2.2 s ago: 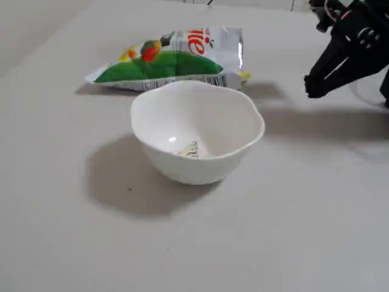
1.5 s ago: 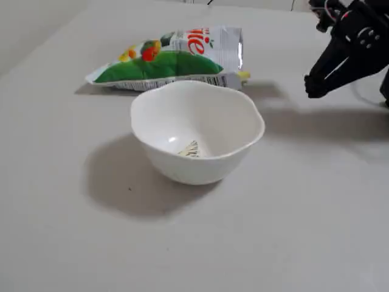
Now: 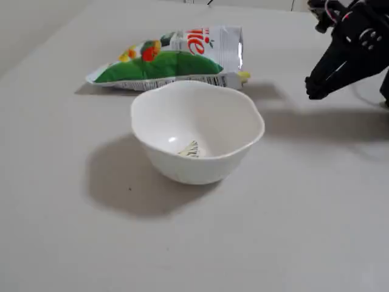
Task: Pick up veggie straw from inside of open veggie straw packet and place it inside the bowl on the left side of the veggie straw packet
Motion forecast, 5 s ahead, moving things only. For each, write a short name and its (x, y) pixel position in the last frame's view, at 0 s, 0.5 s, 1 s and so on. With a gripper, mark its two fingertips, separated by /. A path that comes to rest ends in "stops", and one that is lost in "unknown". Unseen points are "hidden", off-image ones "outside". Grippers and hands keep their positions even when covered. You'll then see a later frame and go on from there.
yellow veggie straw: (229, 68) (229, 68) (229, 68) (229, 68) (229, 68) (229, 68) (229, 68) (229, 67) (230, 66) (233, 62) (245, 48)
black gripper: (308, 92)/(311, 97) (293, 78)/(295, 80) (278, 64)/(279, 62) (257, 60)/(258, 56) (242, 67)/(243, 62) (239, 72)/(239, 65) (237, 74)/(237, 67) (237, 75)/(237, 69) (237, 74)/(238, 70) (239, 69)/(239, 65) (246, 53)/(246, 48)

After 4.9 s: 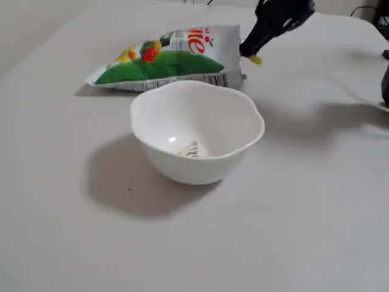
yellow veggie straw: (240, 50) (262, 42) (285, 34) (271, 37) (235, 48) (219, 88) (203, 128) (194, 151) stops
black gripper: (242, 54)/(242, 50) (263, 46)/(263, 42) (284, 38)/(284, 34) (270, 41)/(272, 39) (233, 50)/(236, 52) outside outside outside (305, 59)/(308, 65) (305, 87)/(309, 92) (305, 87)/(309, 92)

